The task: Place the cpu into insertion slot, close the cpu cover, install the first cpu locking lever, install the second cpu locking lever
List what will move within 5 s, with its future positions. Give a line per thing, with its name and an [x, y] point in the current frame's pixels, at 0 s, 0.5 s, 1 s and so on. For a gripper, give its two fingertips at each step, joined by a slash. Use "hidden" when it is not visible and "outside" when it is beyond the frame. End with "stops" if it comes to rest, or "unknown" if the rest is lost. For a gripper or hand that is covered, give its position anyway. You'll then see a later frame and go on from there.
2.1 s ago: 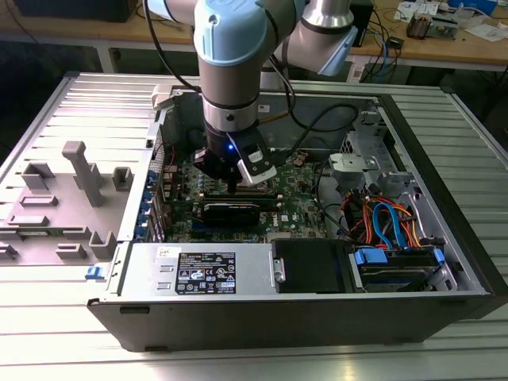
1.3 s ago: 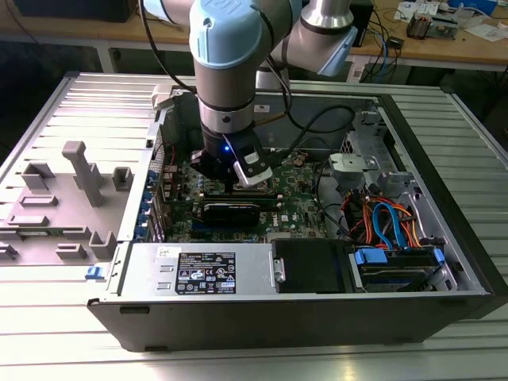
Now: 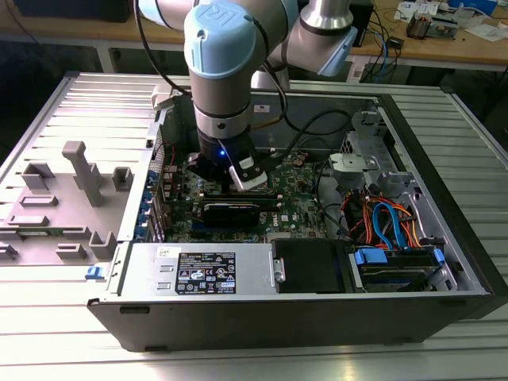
gripper: [226, 189]/[226, 189] [225, 189]/[225, 189] [224, 190]/[224, 190] [224, 186]/[224, 186] [224, 186]/[224, 186] [224, 187]/[224, 187] [224, 186]/[224, 186] [224, 187]/[224, 187] [224, 187]/[224, 187] [224, 182]/[224, 182] [224, 175]/[223, 175]

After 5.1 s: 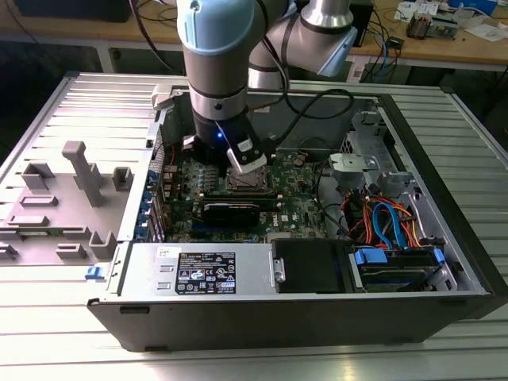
gripper: [224, 173]/[223, 173] [224, 169]/[224, 169] [226, 168]/[226, 168] [229, 172]/[228, 172] [230, 168]/[229, 168] [237, 171]/[237, 171] [239, 174]/[238, 174] [238, 182]/[237, 182] [237, 183]/[237, 183] stops

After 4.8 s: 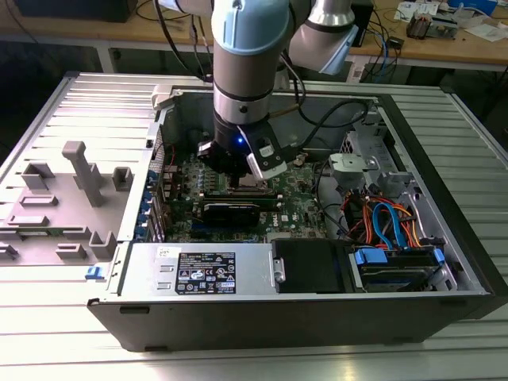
gripper: [235, 184]/[235, 184] [234, 188]/[234, 188] [231, 190]/[231, 190] [230, 190]/[230, 190] [229, 187]/[229, 187] [229, 188]/[229, 188] [226, 189]/[226, 189] stops

